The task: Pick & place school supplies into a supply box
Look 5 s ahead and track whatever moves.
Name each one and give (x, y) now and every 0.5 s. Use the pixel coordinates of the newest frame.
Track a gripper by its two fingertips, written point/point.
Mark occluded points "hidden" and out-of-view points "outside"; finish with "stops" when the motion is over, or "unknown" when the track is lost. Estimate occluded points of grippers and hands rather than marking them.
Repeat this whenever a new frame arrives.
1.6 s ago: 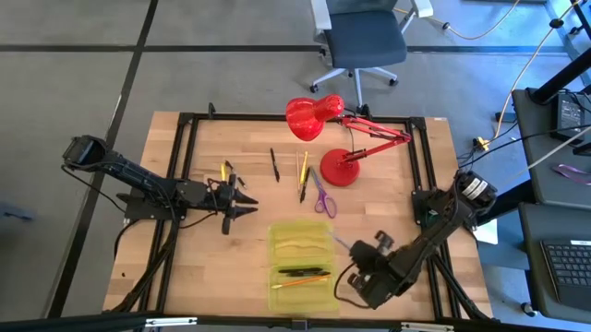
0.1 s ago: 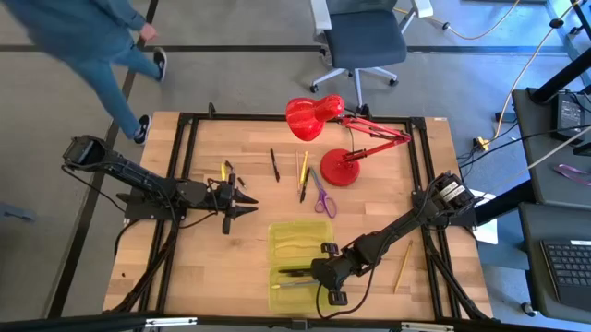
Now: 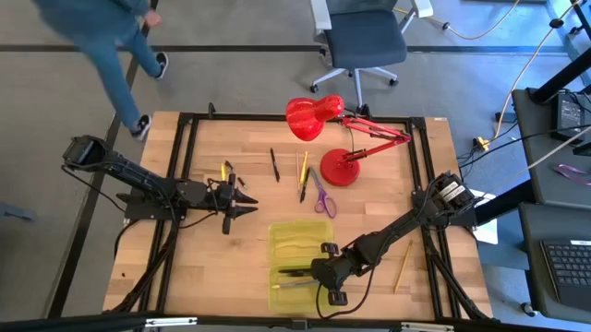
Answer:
yellow pencil: (403, 267) (403, 267) hidden hidden hidden (390, 265) hidden hidden hidden (356, 231) (356, 231)
robot's right gripper: (321, 284)/(321, 282) (331, 276)/(333, 269) (392, 269)/(399, 265) (400, 273)/(407, 272) (395, 270)/(400, 268) (394, 265)/(394, 265) (395, 257)/(395, 257) (369, 240)/(369, 239) (363, 224)/(364, 224) (363, 232)/(363, 232) (362, 235)/(362, 233)

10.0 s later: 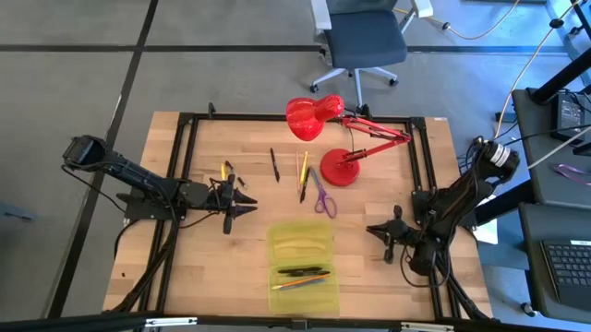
yellow pencil: (352, 228) (335, 245) (318, 263) (304, 277) stops
robot's left gripper: (258, 203)/(258, 208) (258, 203)/(258, 208) (257, 204)/(257, 209) (257, 204)/(257, 209) (257, 204)/(257, 209) (257, 204)/(257, 209) (257, 198)/(257, 207) (258, 192)/(260, 206) (253, 183)/(255, 198) (240, 175)/(241, 188) (237, 172)/(237, 186)
robot's right gripper: (367, 229)/(367, 229) (347, 250)/(347, 249) (317, 280)/(317, 279) (316, 282)/(316, 280) (316, 283)/(316, 280) (333, 270)/(335, 260) (355, 243)/(357, 234) (358, 234)/(360, 226) stops

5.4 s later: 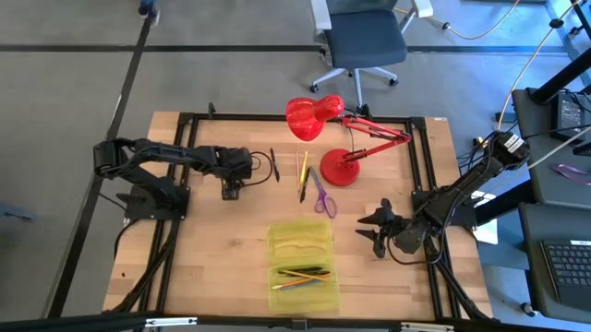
black and grey marker: hidden (235, 183) (248, 188) (281, 234) (296, 265) (305, 286) stops
robot's left gripper: (237, 177)/(237, 188) (238, 186)/(238, 188) (256, 187)/(256, 188) (290, 233)/(290, 235) (309, 279)/(309, 280) (309, 286)/(310, 288) (310, 286)/(310, 289) (311, 281)/(312, 290) (314, 275)/(315, 286) (305, 254)/(307, 264) (275, 221)/(281, 230)

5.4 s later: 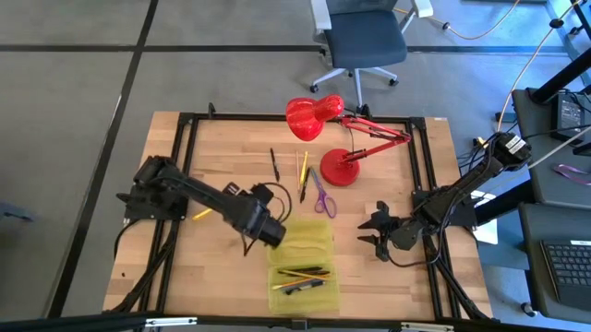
yellow pen: (211, 209) (211, 209) (211, 209) (211, 209) (211, 210) (212, 211) hidden hidden (297, 277) stops
robot's left gripper: (247, 199)/(255, 205) (221, 205)/(229, 211) (210, 207)/(217, 212) (211, 205)/(218, 210) (207, 206)/(213, 211) (214, 208)/(215, 208) (264, 217)/(264, 217) (303, 259)/(303, 260) (300, 281)/(300, 282) (299, 279)/(299, 283) (302, 267)/(302, 274)

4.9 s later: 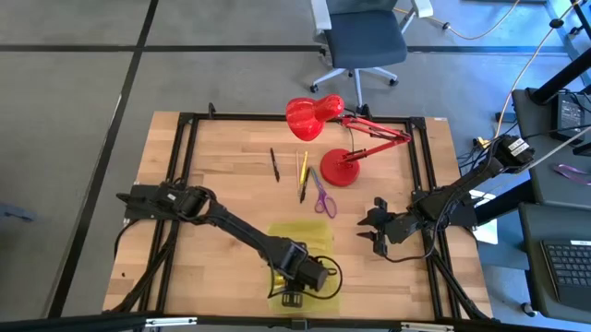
robot's left gripper: (300, 277)/(299, 283) (304, 234)/(304, 241) (287, 209)/(287, 215) (272, 209)/(272, 215) (269, 209)/(270, 216) (269, 211)/(269, 217) stops
robot's right gripper: (357, 234)/(358, 225) (352, 236)/(353, 227) (352, 236)/(352, 227) (351, 235)/(351, 226) (346, 229)/(347, 220) (340, 208)/(344, 199) (317, 225)/(321, 209) (315, 210)/(324, 203) (321, 208)/(329, 204) (322, 206)/(329, 202) (328, 207)/(334, 203)

